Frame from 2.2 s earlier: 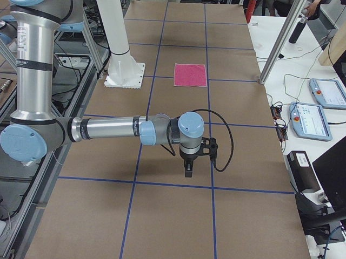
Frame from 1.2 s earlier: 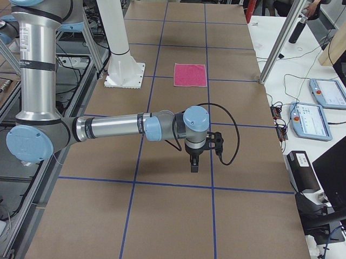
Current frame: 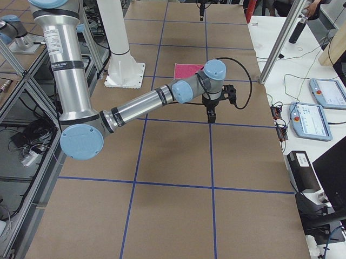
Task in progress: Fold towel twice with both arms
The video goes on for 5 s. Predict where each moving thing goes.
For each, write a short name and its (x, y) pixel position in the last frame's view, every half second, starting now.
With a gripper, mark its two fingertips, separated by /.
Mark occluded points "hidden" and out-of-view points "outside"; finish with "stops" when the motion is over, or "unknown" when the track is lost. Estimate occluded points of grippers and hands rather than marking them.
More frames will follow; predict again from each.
robot's left gripper: (200, 20)/(200, 24) (191, 41)/(193, 44) (179, 54)/(182, 59) (177, 61)/(179, 66) (177, 62)/(179, 67) (177, 64)/(178, 67) (176, 64)/(178, 67) stops
robot's right gripper: (207, 105)/(209, 120) (202, 94)/(202, 108) (198, 88)/(196, 102) (197, 85)/(196, 99) stops

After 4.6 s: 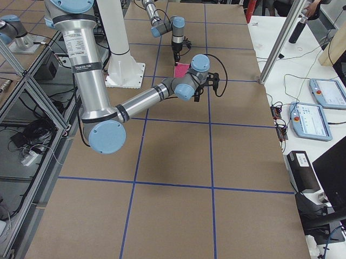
robot's right gripper: (197, 85)/(197, 99) (197, 84)/(196, 98) (190, 77)/(188, 89) (181, 74)/(178, 84) (179, 75)/(176, 85) (179, 78)/(176, 86) (179, 79)/(176, 87) (178, 79)/(176, 86) stops

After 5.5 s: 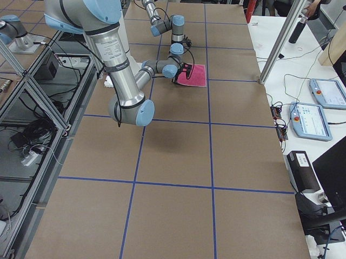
robot's left gripper: (176, 65)/(176, 65) (176, 64)/(176, 64) (178, 61)/(178, 61) (185, 57)/(185, 57) (187, 58)/(187, 58) (189, 61)/(189, 61) (191, 61)/(191, 61) stops
robot's right gripper: (176, 83)/(176, 83) (175, 76)/(175, 76) (176, 75)/(176, 75) (181, 75)/(181, 75) (185, 78)/(185, 79) (189, 78)/(189, 78) (193, 77)/(193, 77) (195, 79)/(195, 79) stops

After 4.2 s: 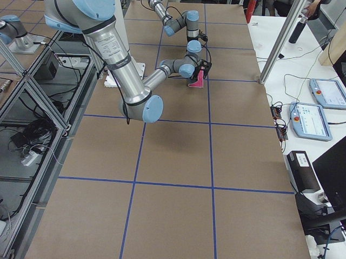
robot's left gripper: (193, 62)/(193, 62) (193, 62)/(193, 62) (194, 62)/(194, 62) (194, 62)/(195, 62) (193, 59)/(197, 62) (194, 60)/(198, 64) (195, 63)/(200, 66) (195, 65)/(199, 69) (196, 68)/(201, 71) (198, 69)/(202, 73) (199, 71)/(204, 75)
robot's right gripper: (196, 79)/(196, 79) (197, 79)/(197, 79) (198, 79)/(198, 79) (200, 78)/(199, 80) (202, 73)/(198, 82) (205, 72)/(200, 83) (209, 75)/(204, 85) (210, 77)/(205, 88) (211, 78)/(206, 89) stops

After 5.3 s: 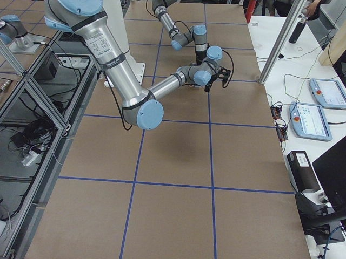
robot's left gripper: (201, 72)/(205, 76) (205, 71)/(210, 74) (212, 63)/(218, 66) (212, 56)/(218, 58) stops
robot's right gripper: (213, 80)/(208, 91) (213, 80)/(208, 91) (209, 75)/(204, 86) (198, 74)/(193, 84) (191, 78)/(186, 87) (191, 78)/(187, 87) (193, 79)/(189, 87) (193, 80)/(190, 88) (192, 82)/(191, 86) (191, 81)/(191, 81) (181, 73)/(181, 73)

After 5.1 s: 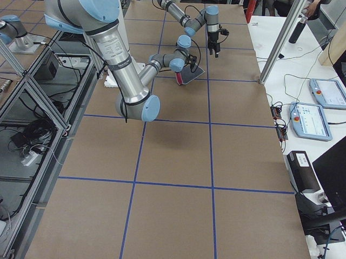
pink and grey towel: (189, 74) (181, 70) stops
robot's left gripper: (211, 55)/(216, 57) (213, 54)/(218, 56) (212, 53)/(217, 56) (207, 50)/(212, 52) (195, 48)/(202, 50) (175, 56)/(181, 59) (162, 63)/(168, 67) (160, 65)/(165, 68) (160, 66)/(164, 69) (161, 66)/(164, 69) (162, 68)/(162, 68)
robot's right gripper: (177, 70)/(177, 70) (168, 62)/(168, 62) (172, 56)/(170, 62) (188, 56)/(184, 66) (202, 77)/(199, 89) (204, 87)/(205, 98) stops

